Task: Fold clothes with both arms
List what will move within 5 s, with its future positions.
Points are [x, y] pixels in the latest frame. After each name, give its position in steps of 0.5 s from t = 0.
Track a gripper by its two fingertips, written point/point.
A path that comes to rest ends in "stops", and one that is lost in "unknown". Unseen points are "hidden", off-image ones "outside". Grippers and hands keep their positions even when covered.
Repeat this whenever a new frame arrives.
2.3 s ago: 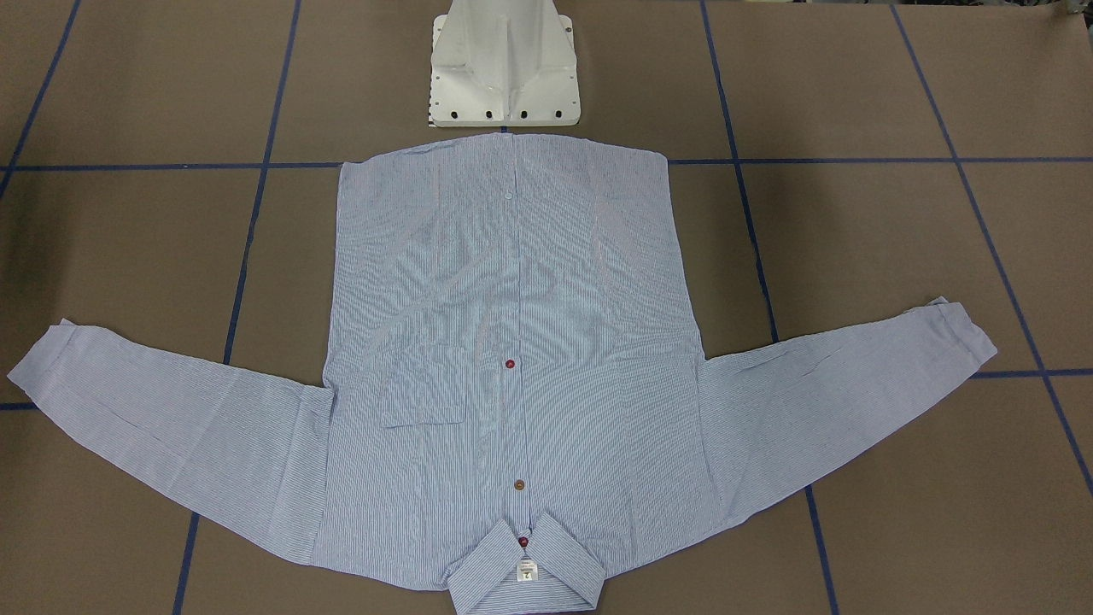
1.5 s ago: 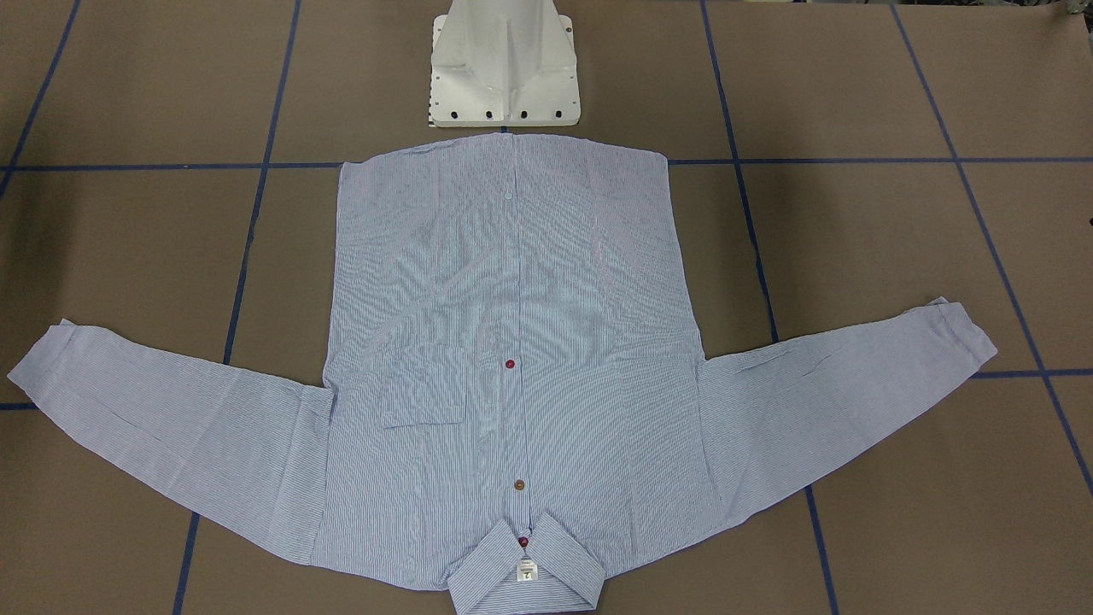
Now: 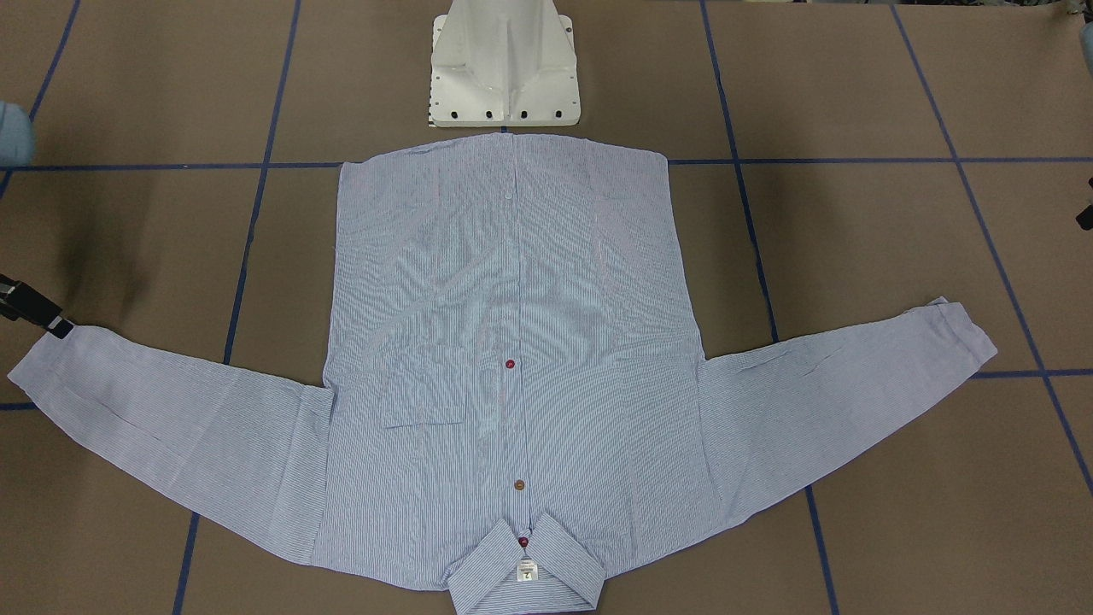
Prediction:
light blue striped shirt: [509, 379] [509, 379] [509, 379] [513, 379] [523, 379] [534, 379] [553, 377] [572, 376] stops
robot's left gripper: outside/[1082, 226] outside/[1082, 227] outside/[1082, 227] outside/[1082, 227] outside/[1082, 227] outside/[1082, 227] outside/[1081, 226] outside/[1075, 227] outside/[1066, 226] outside/[1062, 226] outside/[1054, 228]
robot's right gripper: [66, 334]/[21, 318] [75, 337]/[38, 317] [76, 338]/[43, 320] [69, 335]/[61, 330] [96, 329]/[95, 329] [263, 351]/[262, 351] [446, 363]/[445, 363] [551, 364]/[550, 363] [583, 358]/[582, 358] [606, 345]/[606, 345] [614, 339]/[612, 339]

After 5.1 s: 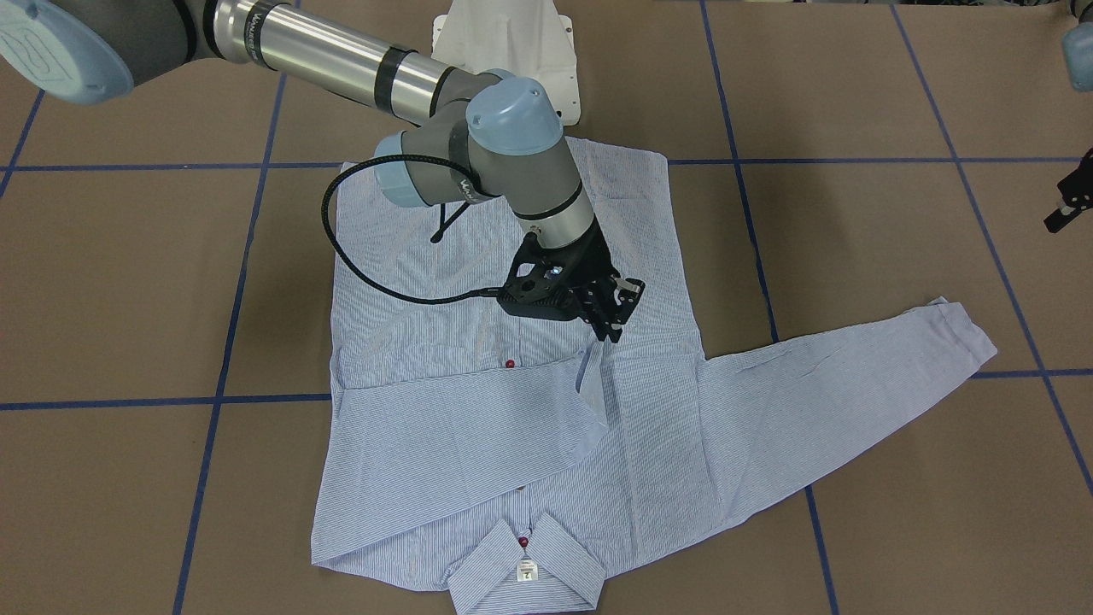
light blue striped shirt: [572, 374] [572, 374] [572, 374] [572, 374] [572, 374] [572, 374] [572, 374] [572, 374] [573, 374] [562, 375] [540, 374]
robot's left gripper: outside/[1048, 229] [1048, 271]/[988, 257] [1013, 306]/[958, 304] [975, 307]/[929, 311] [977, 300]/[939, 304] [973, 300]/[941, 304] [969, 302]/[936, 305] [964, 306]/[937, 308] [949, 311]/[945, 312] [907, 322]/[906, 322] [683, 345]/[683, 345]
robot's right gripper: [616, 339]/[610, 338] [650, 329]/[596, 322] [570, 330]/[516, 318] [473, 316]/[425, 305] [458, 317]/[411, 305] [455, 318]/[408, 306] [456, 319]/[409, 306] [458, 317]/[411, 305] [455, 318]/[409, 305] [441, 321]/[395, 308] [296, 339]/[252, 322]

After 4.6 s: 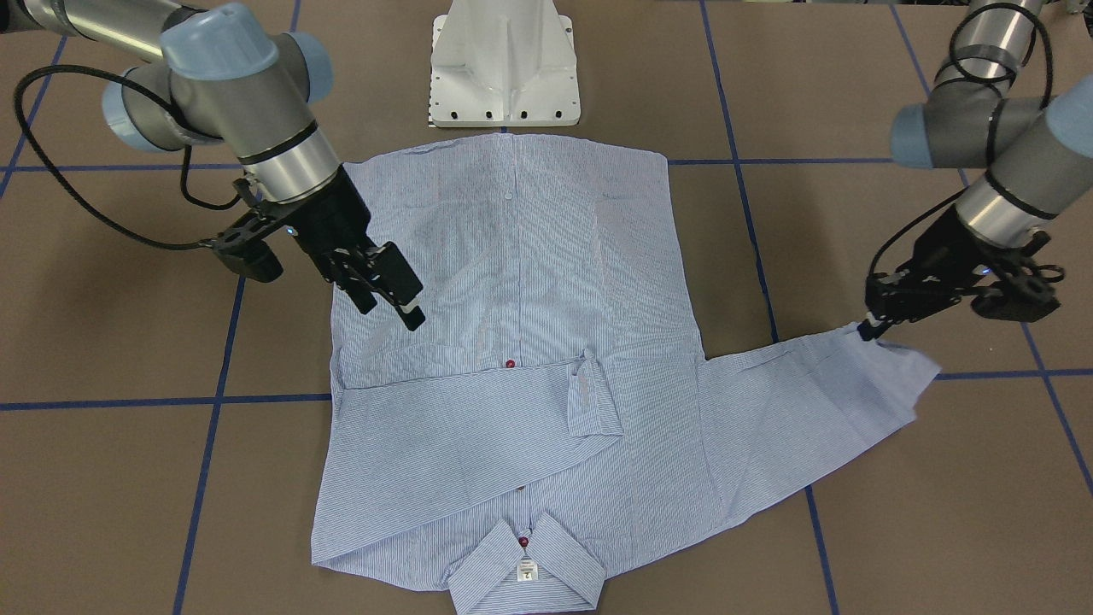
light blue striped shirt: [557, 376] [533, 373] [522, 372] stops
robot's left gripper: [862, 336]/[861, 336] [611, 343]/[611, 344] [456, 328]/[456, 328] [429, 314]/[423, 315] [456, 294]/[408, 295] [539, 261]/[481, 254] [594, 279]/[538, 274] [606, 286]/[550, 281] stops
robot's right gripper: [416, 327]/[371, 312] [240, 340]/[196, 324] [144, 339]/[97, 325] [139, 340]/[93, 326] [195, 323]/[150, 310] [342, 245]/[302, 235] [379, 181]/[343, 168] [376, 170]/[344, 155] [367, 174]/[341, 161] [361, 176]/[342, 166] [349, 173]/[348, 172]

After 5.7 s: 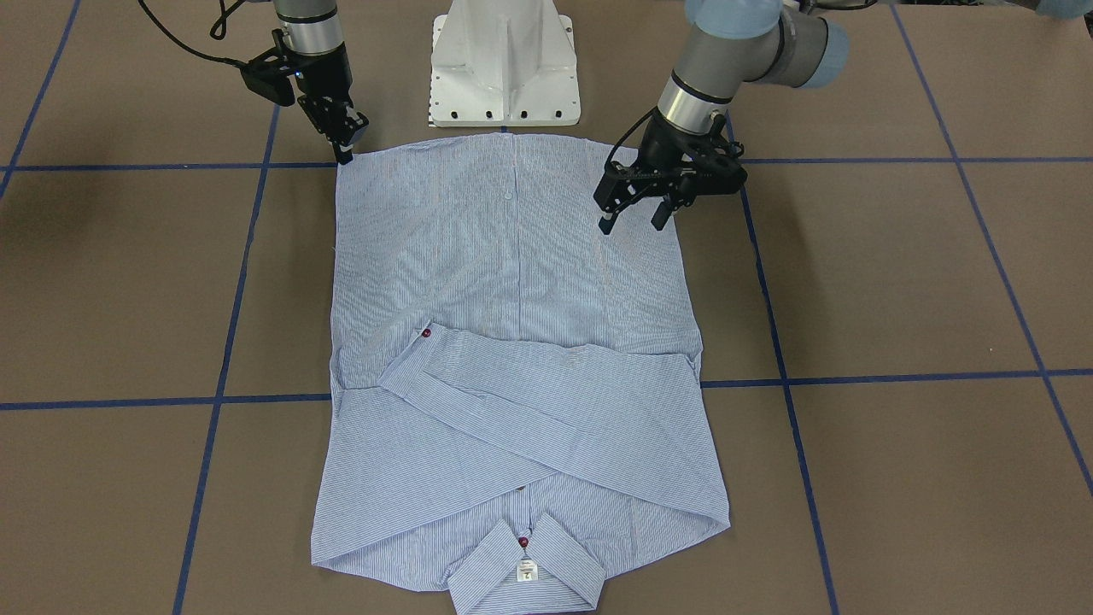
light blue striped shirt: [517, 371] [517, 371] [517, 371] [517, 371] [517, 371] [517, 371] [517, 363] [516, 352] [516, 361] [517, 393] [519, 417]
robot's left gripper: [653, 229]/[604, 232] [675, 186]/[634, 196] [676, 169]/[638, 181] [676, 165]/[642, 177] [677, 162]/[648, 173] [666, 161]/[649, 167] [653, 155]/[652, 156] [649, 125]/[648, 125] [651, 131]/[651, 131] [698, 210]/[697, 210] [717, 294]/[717, 294]
robot's right gripper: [347, 165]/[346, 164] [345, 165]/[344, 164] [344, 165]/[343, 165] [345, 165]/[344, 165] [345, 165]/[345, 165] [345, 166]/[344, 165] [345, 166]/[344, 165] [343, 144]/[343, 144] [333, 145]/[332, 144] [320, 233]/[319, 233] [290, 317]/[289, 316]

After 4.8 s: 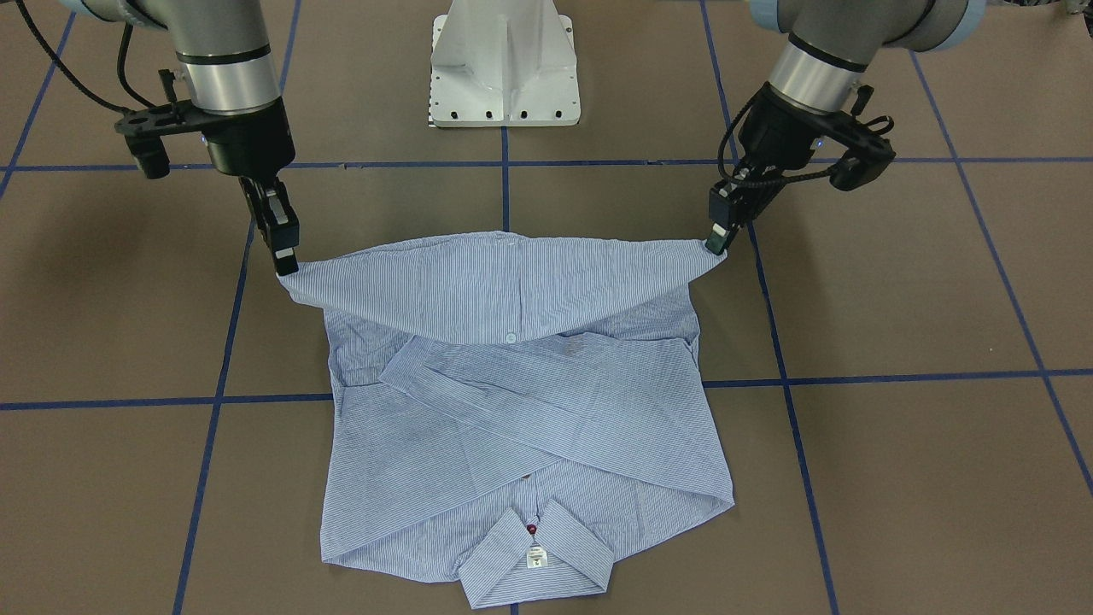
light blue striped shirt: [517, 412] [521, 424] [525, 437] [527, 446] [528, 451] [528, 451] [529, 451] [526, 448] [517, 437] [508, 426] [488, 395]
robot's left gripper: [715, 255]/[714, 255] [721, 353]/[721, 353] [729, 446]/[729, 446] [749, 500]/[748, 500] [785, 497]/[741, 514] [808, 476]/[755, 490] [816, 462]/[763, 474] [818, 462]/[766, 474] [824, 461]/[772, 473] [823, 460]/[771, 472] [811, 452]/[758, 461]
robot's right gripper: [289, 277]/[289, 277] [303, 381]/[303, 381] [325, 470]/[325, 470] [323, 516]/[322, 514] [311, 545]/[295, 511] [320, 458]/[303, 429] [341, 354]/[321, 332] [348, 341]/[328, 320] [351, 339]/[340, 326] [345, 324]/[344, 324] [327, 214]/[327, 214]

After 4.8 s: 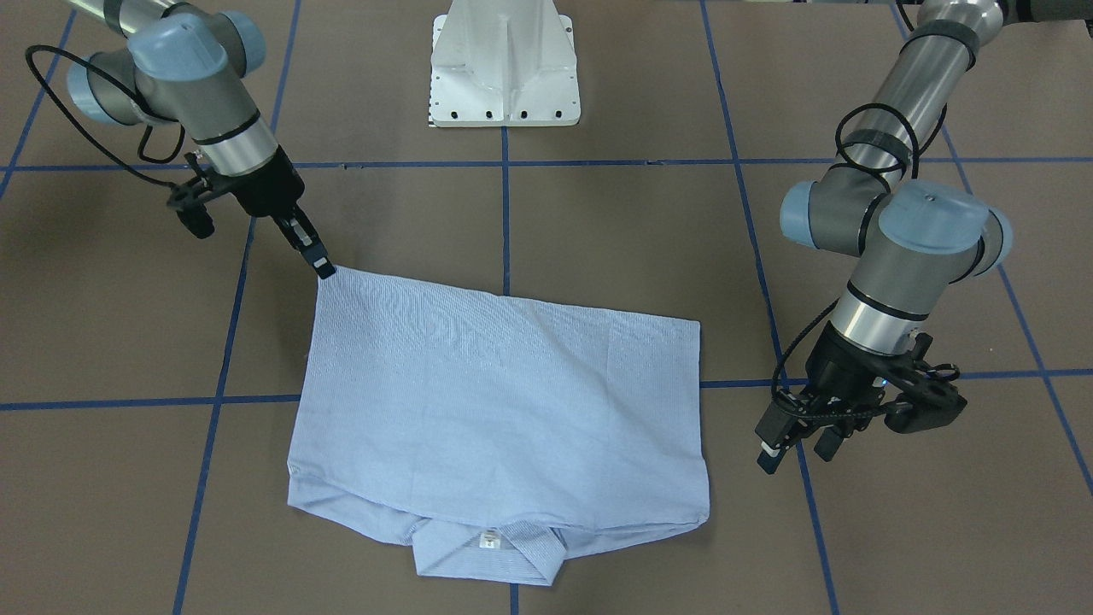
light blue striped shirt: [502, 420] [468, 361] [434, 302] [403, 249] [403, 249] [404, 250] [419, 259] [435, 268] [452, 280] [481, 313] [497, 331]
robot's left gripper: [820, 458]/[766, 469] [789, 426]/[738, 432] [724, 349]/[679, 350] [661, 266]/[623, 268] [629, 249]/[594, 253] [614, 253]/[583, 257] [599, 256]/[581, 260] [595, 261]/[594, 261] [640, 354]/[640, 354] [676, 459]/[657, 463] [695, 447]/[647, 455]
robot's right gripper: [330, 276]/[330, 276] [333, 124]/[333, 123] [335, 53]/[322, 43] [327, 156]/[299, 125] [320, 258]/[292, 225] [317, 267]/[288, 234] [315, 275]/[286, 242] [314, 279]/[285, 245] [315, 281]/[285, 248] [328, 282]/[299, 255] [374, 265]/[344, 245]

